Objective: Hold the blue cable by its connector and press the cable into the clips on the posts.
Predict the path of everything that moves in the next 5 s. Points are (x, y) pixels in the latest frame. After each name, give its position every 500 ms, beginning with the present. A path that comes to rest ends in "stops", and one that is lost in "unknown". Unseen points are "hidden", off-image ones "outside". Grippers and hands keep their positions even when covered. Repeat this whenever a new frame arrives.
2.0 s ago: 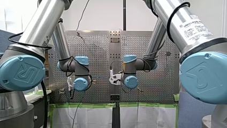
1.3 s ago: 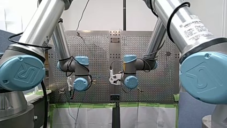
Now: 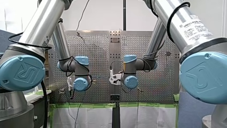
blue cable: (77, 87) (77, 87) (77, 87) (77, 88) (76, 89) (76, 90) (76, 91) (75, 88) (74, 86) (73, 82) (72, 75)
robot's left gripper: (89, 78) (89, 78) (89, 78) (89, 78) (89, 79) (88, 83) (88, 83) (88, 83) (86, 79) (83, 70) (82, 60)
robot's right gripper: (121, 76) (121, 76) (121, 76) (121, 76) (121, 76) (121, 76) (122, 83) (126, 92) (125, 82) (120, 65) (117, 49)

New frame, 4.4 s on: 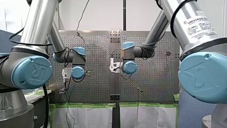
blue cable: (73, 82) (72, 76) (71, 70) (67, 63) (65, 60) (63, 59) (61, 59) (59, 59) (59, 59) (60, 60) (61, 60)
robot's left gripper: (82, 72) (83, 61) (81, 49) (77, 36) (74, 39) (72, 36) (69, 35) (66, 33) (69, 34) (70, 36) (71, 35)
robot's right gripper: (121, 68) (117, 51) (114, 47) (108, 45) (104, 37) (104, 31) (103, 30) (104, 30) (104, 30) (104, 35) (105, 33)

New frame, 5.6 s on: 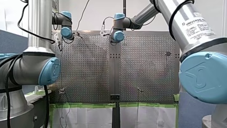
blue cable: (62, 61) (62, 61) (63, 62) (63, 62) (63, 63) (64, 64) (68, 64) (70, 63) (70, 61) stops
robot's left gripper: (72, 37) (72, 36) (71, 38) (71, 38) (69, 41) (68, 42) (72, 44) (74, 38) (75, 33) stops
robot's right gripper: (108, 35) (110, 34) (109, 39) stops

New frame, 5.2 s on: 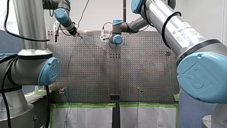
robot's left gripper: (75, 33) (72, 33) (79, 35) (86, 34) (93, 33) (88, 35) (89, 38) (89, 38) (87, 36) stops
robot's right gripper: (108, 39) (107, 39) (109, 41) (110, 41) (110, 41) stops

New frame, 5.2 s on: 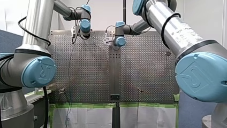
blue cable: (70, 60) (70, 60) (69, 58) (69, 57) (70, 56) (73, 57) (75, 58) (79, 60) (83, 61) (88, 62) (92, 63)
robot's left gripper: (87, 35) (85, 35) (86, 37) (90, 44) (97, 57) (101, 67) (102, 70) (104, 78) (107, 80) (111, 87) (115, 93)
robot's right gripper: (111, 43) (111, 43) (111, 45) (115, 53) (118, 60) (121, 66) (123, 71) (129, 76) (138, 92) (145, 97) (151, 97)

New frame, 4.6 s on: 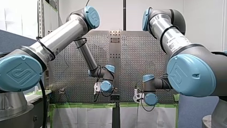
blue cable: (89, 62) (92, 63) (95, 63) (98, 64) (100, 64) (100, 64) stops
robot's left gripper: (111, 88) (116, 93) (120, 91) (126, 97) (130, 94) (131, 95) (131, 94) (131, 93) (131, 93) (130, 97) (131, 95)
robot's right gripper: (146, 98) (152, 96) (160, 93) (163, 92) (169, 92) (170, 91) (170, 95) (169, 93) stops

